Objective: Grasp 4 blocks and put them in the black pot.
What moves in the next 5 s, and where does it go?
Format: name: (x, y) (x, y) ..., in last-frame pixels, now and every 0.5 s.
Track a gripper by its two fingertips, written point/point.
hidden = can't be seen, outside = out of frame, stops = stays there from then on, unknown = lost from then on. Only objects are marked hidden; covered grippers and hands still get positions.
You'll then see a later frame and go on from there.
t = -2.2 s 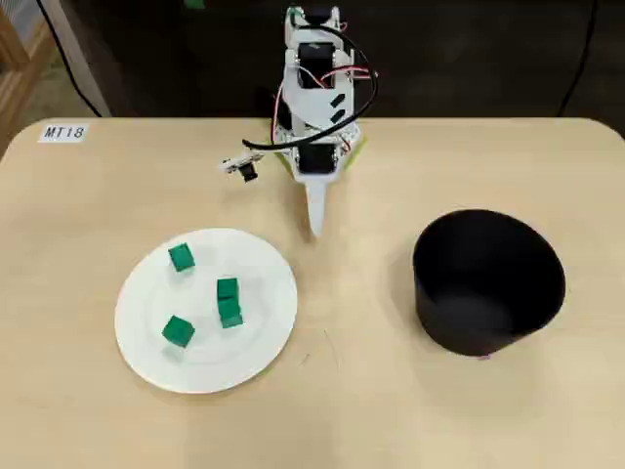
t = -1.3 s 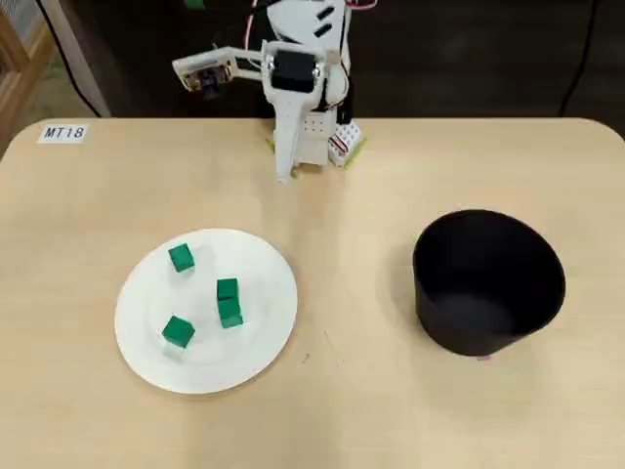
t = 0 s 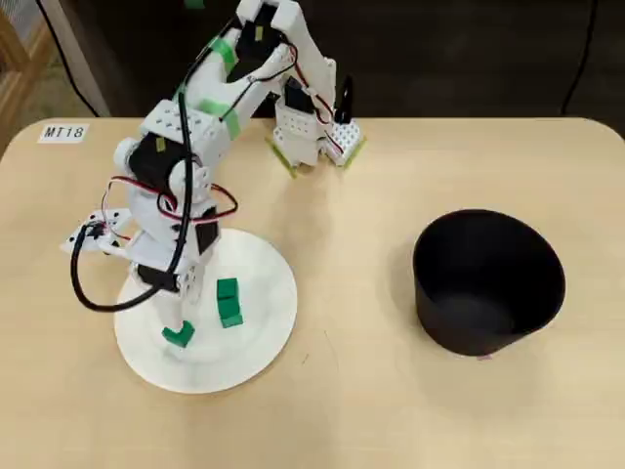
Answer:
green cube: (178, 331) (178, 331) (180, 332) (165, 343) (406, 274) (469, 227) (501, 319) (490, 281) stops
white robot gripper: (176, 331)/(181, 324) (165, 344)/(191, 307) (169, 355)/(191, 319) (156, 358)/(177, 330) (426, 293)/(402, 275) (489, 235)/(459, 221) (501, 266)/(469, 255) (267, 311)/(268, 302) (177, 242)/(183, 238) (169, 254)/(192, 240) (162, 265)/(202, 242)

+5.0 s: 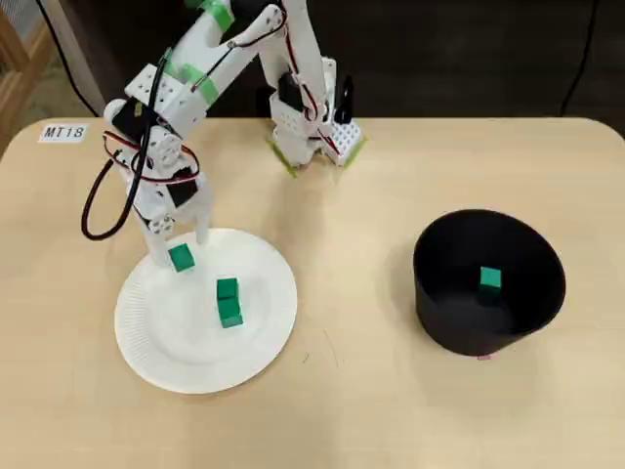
green cube: (181, 257) (181, 257) (174, 269) (247, 305) (408, 274) (478, 256) (480, 286) (481, 305) stops
white robot gripper: (162, 265)/(202, 242) (165, 272)/(199, 253) (162, 284)/(191, 264) (251, 320)/(254, 301) (424, 284)/(403, 268) (498, 263)/(469, 249) (488, 267)/(466, 257) (431, 269)/(419, 263) (349, 271)/(345, 266) (267, 272)/(272, 269) (220, 282)/(244, 275)

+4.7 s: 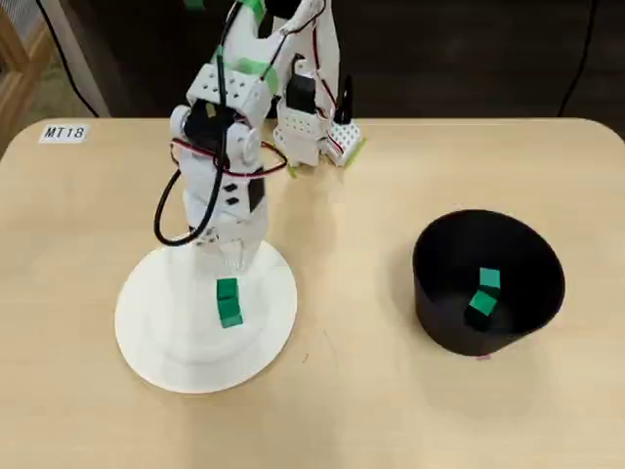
green cube: (228, 290) (228, 290) (226, 294) (206, 280) (227, 263) (328, 238) (442, 220) (470, 240) (488, 255) (476, 297) (469, 323)
green cube: (229, 313) (229, 313) (229, 317) (225, 323) stops
white robot gripper: (234, 273)/(242, 270) (211, 288)/(245, 278) (207, 304)/(244, 292) (189, 292)/(224, 280) (223, 273)/(239, 258) (341, 244)/(329, 230) (460, 220)/(434, 211) (489, 239)/(461, 231) (508, 255)/(478, 245) (516, 258)/(479, 253) (421, 270)/(403, 264)

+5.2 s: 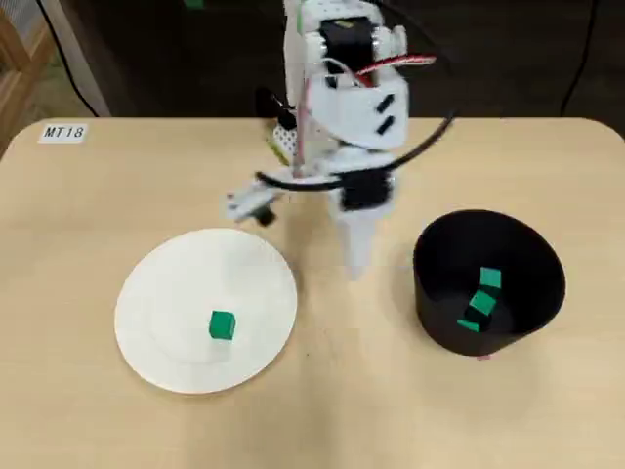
green cube: (222, 325) (222, 325) (222, 325) (222, 325) (222, 327) (219, 325) (253, 299) (376, 248) (476, 223) (483, 251) (475, 298)
white robot gripper: (355, 278)/(353, 270) (234, 268)/(237, 261) (227, 313)/(231, 289) (219, 349)/(227, 311) (209, 348)/(227, 314) (202, 340)/(223, 314) (237, 314)/(255, 291) (368, 267)/(368, 249) (477, 242)/(459, 231) (484, 270)/(466, 260) (496, 275)/(467, 262)

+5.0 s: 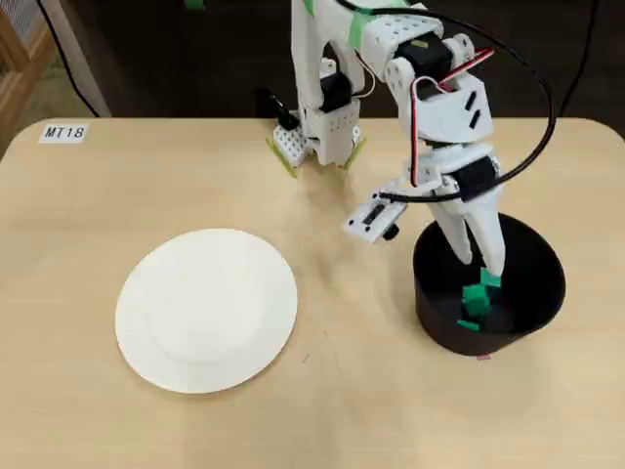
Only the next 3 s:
green cube: (475, 298) (437, 299) stops
white robot gripper: (496, 275)/(467, 262) (392, 251)/(388, 244) (325, 227)/(325, 221) (322, 235)/(322, 229) (321, 247)/(321, 242) stops

